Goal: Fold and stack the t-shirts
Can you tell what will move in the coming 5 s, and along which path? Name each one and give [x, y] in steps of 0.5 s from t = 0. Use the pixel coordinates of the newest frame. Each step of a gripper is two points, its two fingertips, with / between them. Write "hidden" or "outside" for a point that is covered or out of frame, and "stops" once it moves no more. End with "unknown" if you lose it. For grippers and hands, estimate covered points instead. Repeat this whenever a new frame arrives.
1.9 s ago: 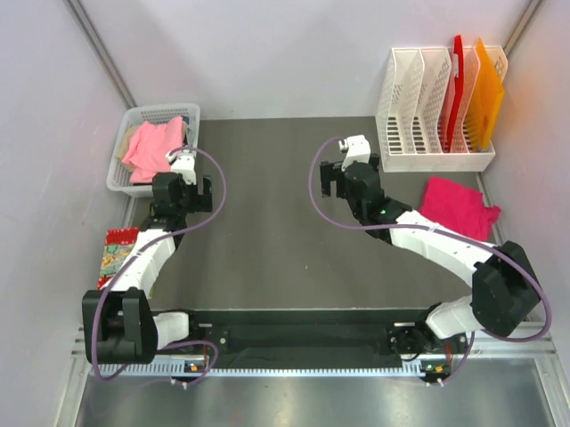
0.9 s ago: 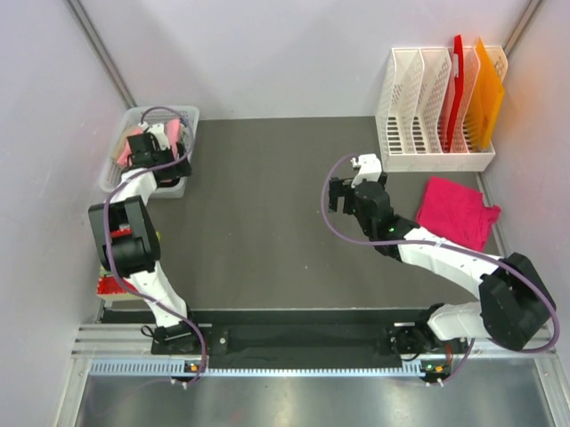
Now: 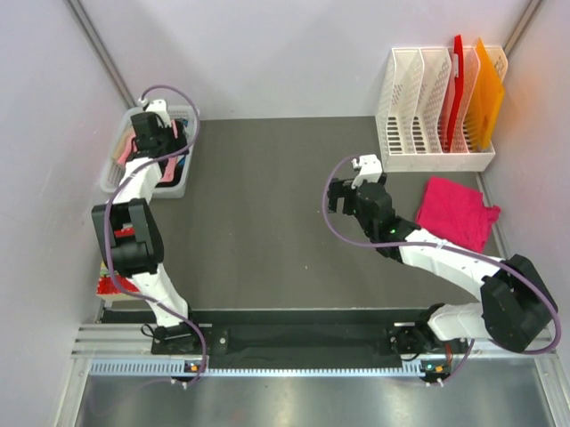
pink t-shirt: [150, 152] [150, 152] [150, 152] [153, 158] [176, 149] [215, 176] [269, 236] [275, 250] [274, 246] stops
robot's left gripper: [162, 146]/[185, 143] [159, 151]/[179, 148] [154, 153]/[168, 150] [164, 153]/[164, 153] [158, 130]/[158, 130] [217, 167]/[217, 167] [278, 219]/[278, 219] [244, 212]/[257, 219] [202, 188]/[231, 198] [197, 219]/[225, 228] [194, 219]/[222, 226]
robot's right gripper: [329, 191]/[360, 187] [328, 194]/[359, 189] [327, 197]/[357, 192] [326, 197]/[356, 192] [323, 197]/[353, 191] [335, 196]/[364, 192] [352, 195]/[381, 195] [335, 209]/[364, 205] [273, 256]/[296, 236] [256, 289]/[273, 265] [250, 297]/[266, 273]

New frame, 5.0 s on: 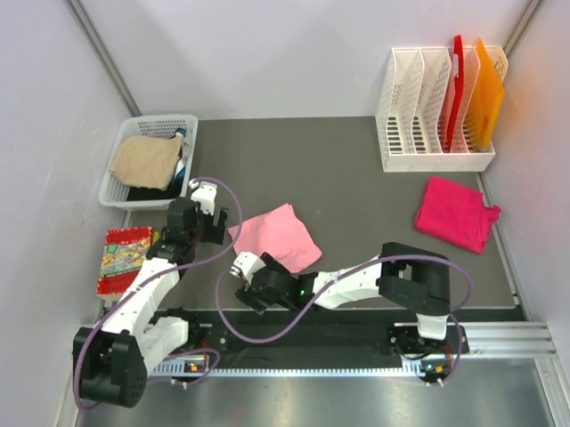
pink t-shirt: [273, 244] [273, 243] [270, 241] [274, 240] [301, 251] [308, 250] [311, 250] [313, 248] [314, 247] [314, 247] [312, 241]
robot's left gripper: [194, 219]/[222, 226] [191, 219]/[219, 225] [191, 220]/[219, 226] [208, 224]/[232, 234] [249, 228]/[267, 244] [263, 242]/[275, 259] [263, 260]/[267, 270] [258, 262]/[261, 275] [262, 265]/[266, 279] [271, 266]/[271, 266] [248, 217]/[248, 217]
robot's right gripper: [250, 297]/[266, 273] [257, 278]/[258, 276] [255, 243]/[256, 241] [295, 199]/[297, 198] [329, 195]/[331, 195] [340, 196]/[341, 196] [345, 193]/[346, 192] [349, 188]/[350, 187] [350, 186]/[352, 185] [350, 186]/[351, 185] [361, 185]/[363, 184]

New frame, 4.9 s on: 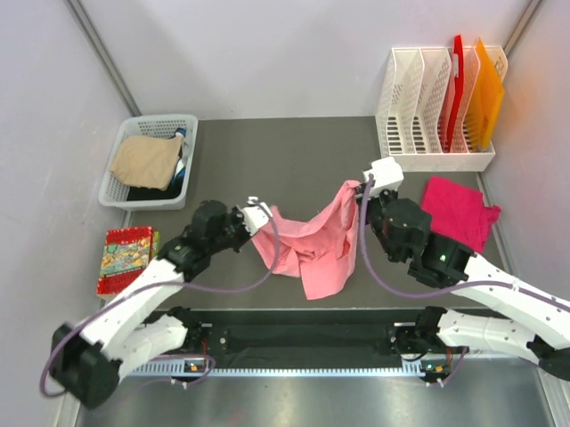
pink t-shirt: [314, 243] [292, 227] [296, 237] [292, 232] [290, 225] stops
robot's left gripper: [254, 227]/[254, 227] [208, 216]/[208, 216] [223, 230]/[223, 230] [218, 197]/[222, 202] [203, 188]/[224, 210] [217, 224]/[234, 249] [225, 227]/[241, 251] [235, 224]/[250, 250] [224, 225]/[239, 251] [221, 233]/[236, 258] [224, 241]/[224, 241]
robot's right gripper: [358, 185]/[360, 185] [382, 190]/[383, 190] [375, 184]/[377, 184] [366, 175]/[367, 175] [365, 176]/[389, 178] [347, 208]/[363, 208] [333, 230]/[347, 229] [329, 240]/[339, 238] [335, 238]/[336, 238] [335, 235]/[336, 235] [338, 235]/[338, 235]

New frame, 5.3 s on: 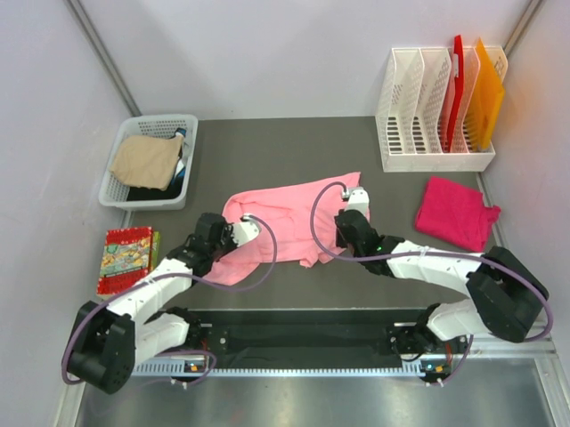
pink t-shirt: [290, 224] [290, 224] [290, 224] [290, 224] [289, 225] [282, 227] [272, 233] [278, 238] [278, 238] [280, 238] [288, 238]
robot's left gripper: [222, 238]/[222, 238] [216, 236]/[226, 253] [218, 250]/[227, 268] [220, 251]/[228, 268] [223, 249]/[225, 252] [215, 226]/[215, 226] [189, 186]/[189, 186] [200, 210]/[200, 210] [204, 217]/[204, 217] [204, 216]/[204, 216] [208, 224]/[208, 225]
robot's right gripper: [340, 228]/[340, 228] [340, 230]/[340, 230] [340, 230]/[340, 230] [340, 231]/[340, 231] [340, 231]/[340, 231] [343, 220]/[343, 220] [353, 219]/[353, 219] [351, 234]/[351, 234] [351, 229]/[354, 229] [353, 219]/[353, 219] [379, 198]/[379, 198]

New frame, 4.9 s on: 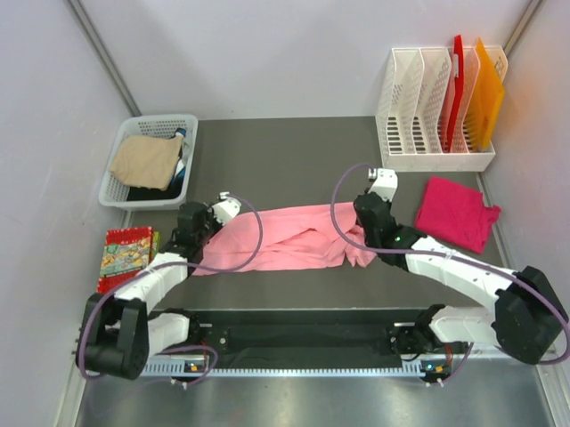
robot's left gripper: [206, 218]/[207, 218] [210, 209]/[210, 210] [195, 195]/[218, 210] [200, 207]/[218, 220] [205, 215]/[218, 225] [204, 214]/[215, 220] [209, 218]/[219, 225] [209, 222]/[219, 229] [215, 223]/[216, 224] [204, 202]/[204, 202] [198, 205]/[199, 206]
robot's right gripper: [368, 204]/[369, 204] [399, 183]/[399, 183] [389, 184]/[390, 184] [385, 184]/[385, 184] [383, 184]/[384, 184] [383, 184]/[383, 184] [382, 183]/[382, 183] [381, 183]/[381, 183] [381, 183]/[381, 183] [380, 179]/[381, 180] [392, 180]/[392, 180]

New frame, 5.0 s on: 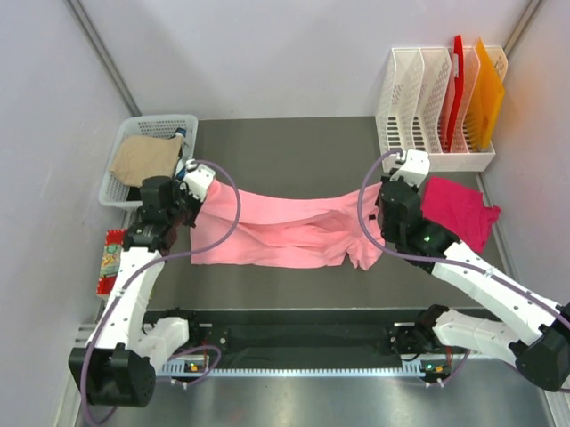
pink t-shirt: [289, 229] [294, 237] [294, 238] [293, 238] [292, 238] [292, 238] [292, 238] [291, 238] [289, 238] [282, 235] [270, 248]
robot's left gripper: [197, 203]/[198, 203] [206, 227]/[207, 228] [202, 241]/[213, 249] [207, 243]/[213, 248] [207, 239]/[214, 244] [208, 235]/[214, 240] [208, 231]/[215, 235] [210, 233]/[217, 238] [216, 233]/[216, 233] [193, 201]/[193, 201] [149, 216]/[149, 216]
robot's right gripper: [392, 180]/[392, 180] [391, 182]/[392, 182] [390, 183]/[390, 183] [389, 184]/[389, 184] [387, 185]/[387, 185] [387, 185]/[387, 185] [387, 185]/[387, 185] [386, 186]/[386, 186] [385, 186]/[385, 186] [381, 197]/[381, 197] [366, 197]/[366, 197]

